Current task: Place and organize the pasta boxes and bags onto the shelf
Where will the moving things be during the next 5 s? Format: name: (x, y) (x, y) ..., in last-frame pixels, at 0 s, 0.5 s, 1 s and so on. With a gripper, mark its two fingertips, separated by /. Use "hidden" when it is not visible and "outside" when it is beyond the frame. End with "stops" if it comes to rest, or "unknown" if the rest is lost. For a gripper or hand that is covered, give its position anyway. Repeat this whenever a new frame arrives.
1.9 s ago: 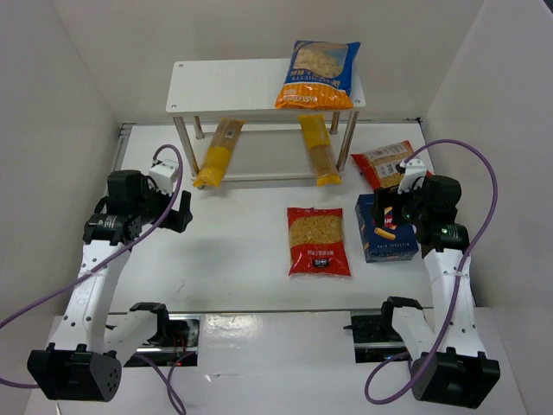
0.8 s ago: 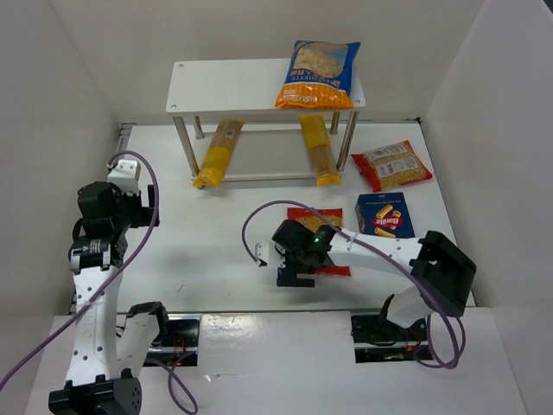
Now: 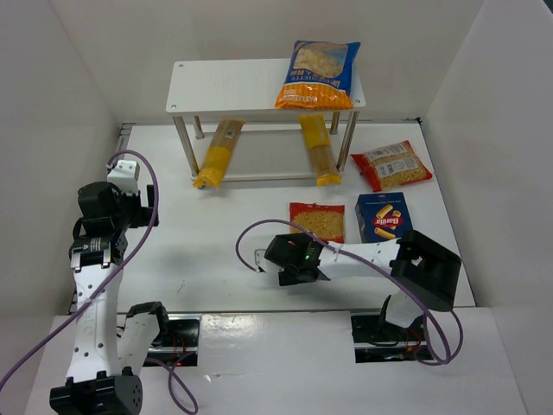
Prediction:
red pasta bag: (317, 238) (313, 239) (296, 245) (289, 233) (283, 221) (275, 238) (262, 243) (258, 253) (246, 244) (245, 244) (250, 242)
robot's left gripper: (120, 204)/(155, 206) (121, 205)/(156, 207) (121, 204)/(156, 206) (120, 205)/(155, 207) (118, 206)/(153, 207) (121, 205)/(155, 208) (167, 202)/(190, 224) (202, 215)/(208, 245) (221, 222)/(221, 253) (231, 224)/(228, 255) (239, 240)/(238, 247)
robot's right gripper: (307, 267)/(304, 238) (298, 255)/(298, 254) (285, 251)/(285, 249) (282, 225)/(281, 223) (278, 211)/(278, 209) (271, 231)/(270, 229) (256, 226)/(257, 223) (254, 235)/(254, 232) (238, 228)/(238, 226) (238, 232)/(238, 229) (240, 233)/(239, 230)

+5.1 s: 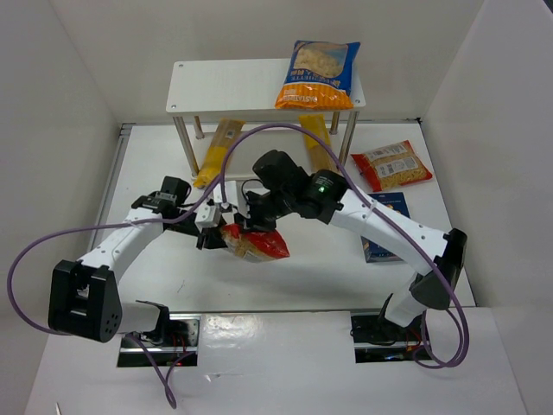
red pasta bag: (251, 241) (255, 227) (248, 222) (250, 215) (251, 213) (251, 210) (252, 205) (255, 233) (256, 216) (250, 189) (241, 158)
robot's left gripper: (240, 238)/(239, 246) (236, 225)/(236, 231) (245, 216)/(245, 216) (224, 203)/(235, 228) (232, 209)/(240, 237) (236, 207)/(243, 233) (246, 208)/(246, 209) (241, 226)/(242, 228) (243, 210)/(245, 212) (234, 181)/(236, 184) (220, 145)/(222, 147)
robot's right gripper: (240, 232)/(240, 229) (265, 205)/(275, 173) (315, 190)/(337, 161) (323, 206)/(342, 177) (330, 206)/(350, 179) (331, 208)/(350, 181) (330, 210)/(349, 182) (332, 210)/(351, 183) (339, 207)/(360, 181) (339, 209)/(359, 183) (337, 211)/(356, 186)

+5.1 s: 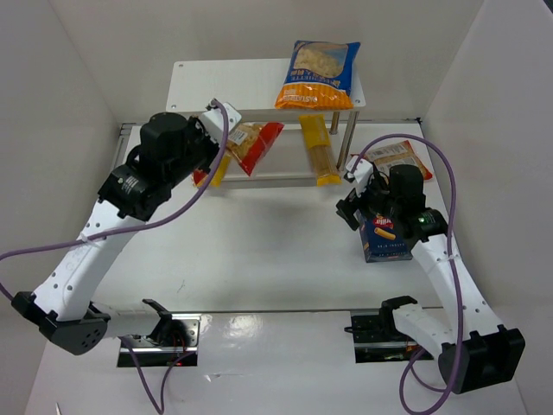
red pasta bag: (239, 150) (235, 123) (234, 106) (230, 96) (218, 88) (215, 88) (216, 89) (212, 92) stops
robot's left gripper: (218, 138)/(220, 140) (214, 114)/(216, 116) (207, 88)/(210, 90) (211, 83)/(214, 85) (197, 77)/(200, 79) (198, 78)/(201, 80) (208, 86)/(211, 88) (190, 85)/(215, 107) (186, 89)/(214, 114) (142, 120)/(179, 142) (142, 198)/(175, 208)
robot's right gripper: (337, 211)/(356, 187) (338, 211)/(358, 186) (339, 211)/(358, 187) (339, 212)/(358, 187) (339, 212)/(358, 187) (338, 213)/(357, 188) (339, 213)/(357, 188) (338, 213)/(357, 188) (338, 213)/(357, 188) (339, 212)/(358, 188) (347, 207)/(373, 190)

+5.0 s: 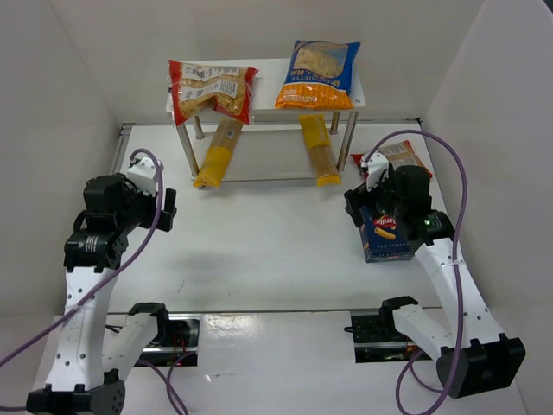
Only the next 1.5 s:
robot's left gripper: (143, 198)/(175, 208) (127, 206)/(162, 209) stops
robot's right gripper: (346, 207)/(372, 190) (364, 203)/(395, 193) (369, 203)/(401, 195) (370, 203)/(402, 195)

